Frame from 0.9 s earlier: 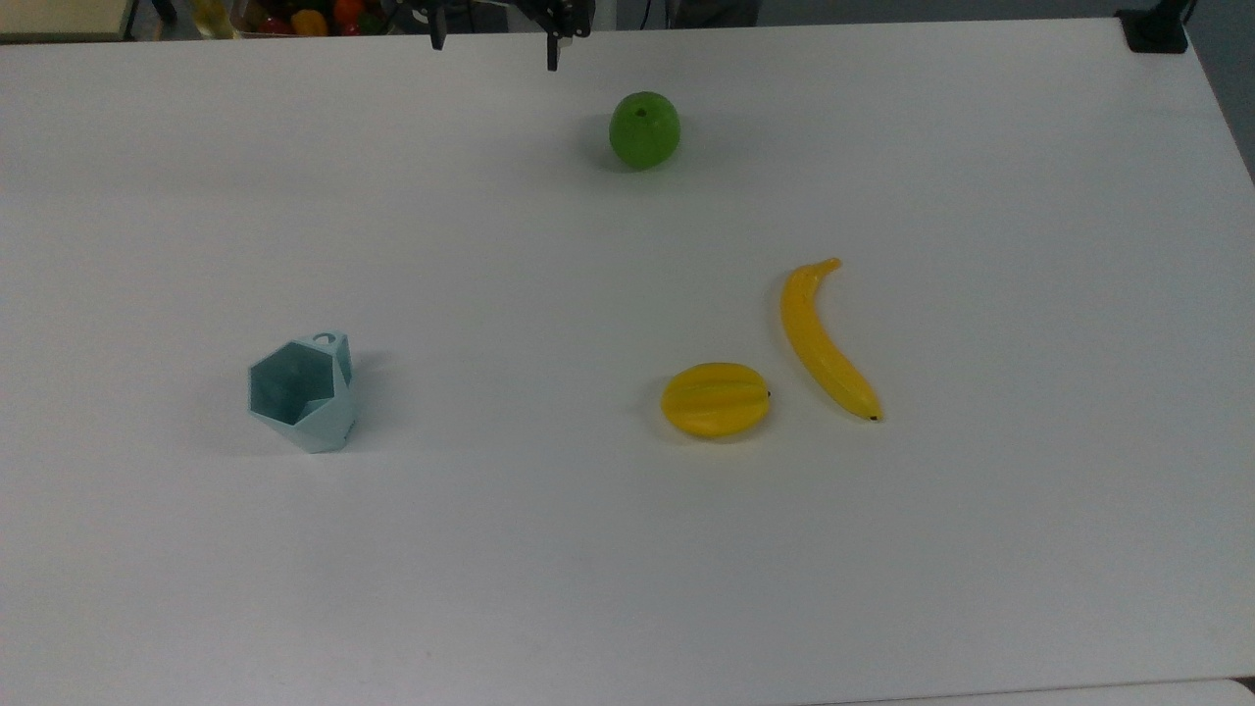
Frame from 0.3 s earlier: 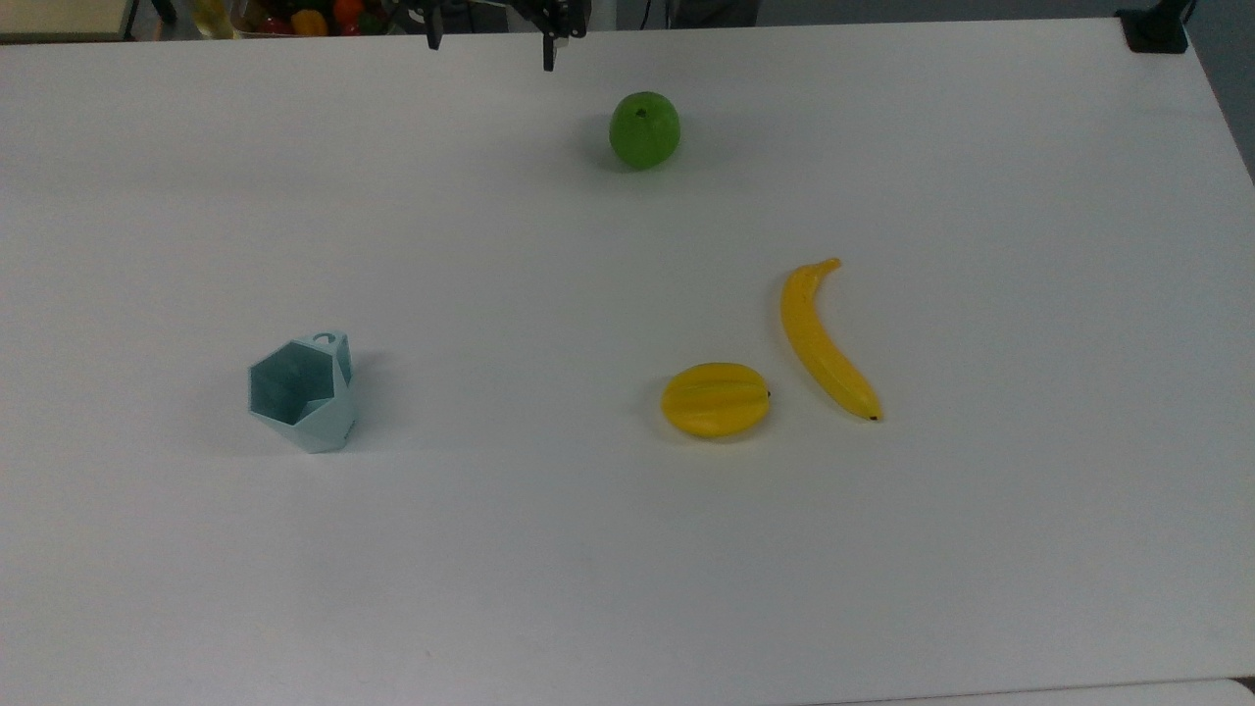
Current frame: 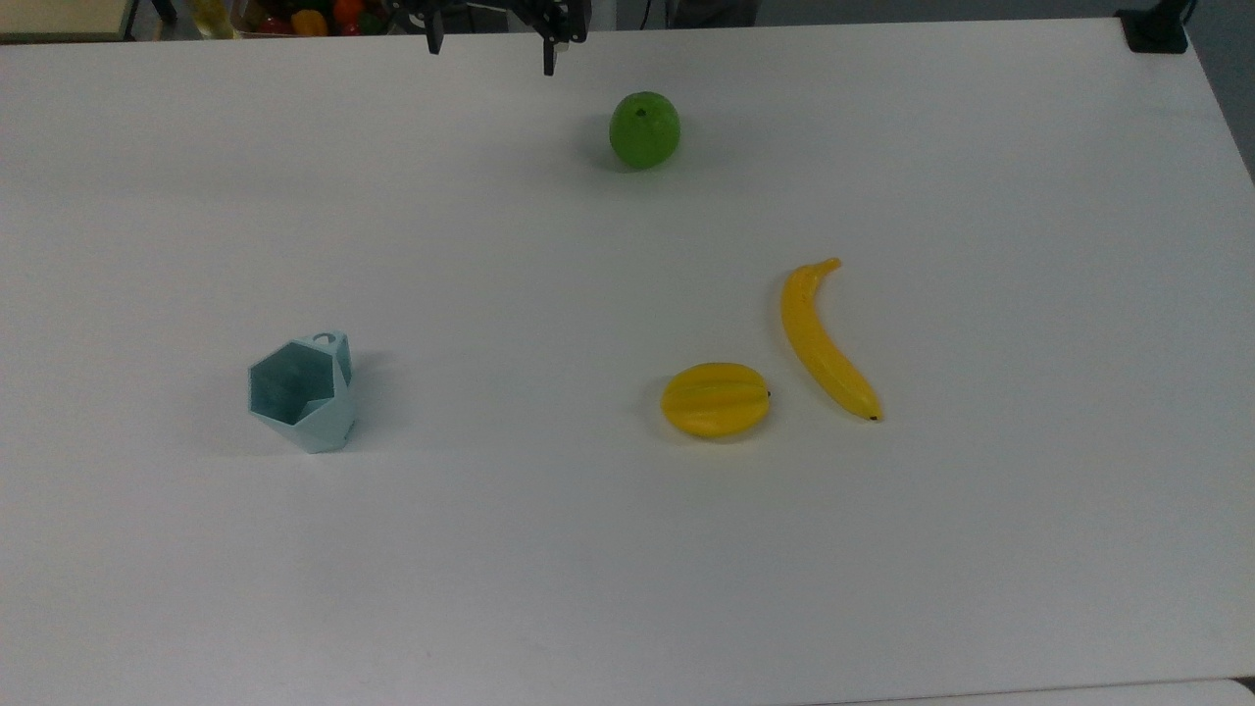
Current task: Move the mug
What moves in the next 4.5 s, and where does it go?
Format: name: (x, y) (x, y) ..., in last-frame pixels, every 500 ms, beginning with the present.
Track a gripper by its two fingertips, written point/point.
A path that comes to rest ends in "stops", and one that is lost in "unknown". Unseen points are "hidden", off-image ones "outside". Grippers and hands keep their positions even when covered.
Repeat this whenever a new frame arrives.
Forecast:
light blue hexagonal mug: (306, 392) (306, 392) (306, 392) (306, 392) (312, 398) (385, 344) (497, 277) (511, 263) stops
gripper: (441, 51)/(544, 69) (378, 142)/(476, 167) (308, 284)/(394, 314) (315, 344)/(380, 368) (334, 367)/(354, 374) (382, 325)/(403, 331) (523, 230)/(545, 233) (508, 230)/(536, 235) (481, 179)/(563, 195) (459, 89)/(557, 112)

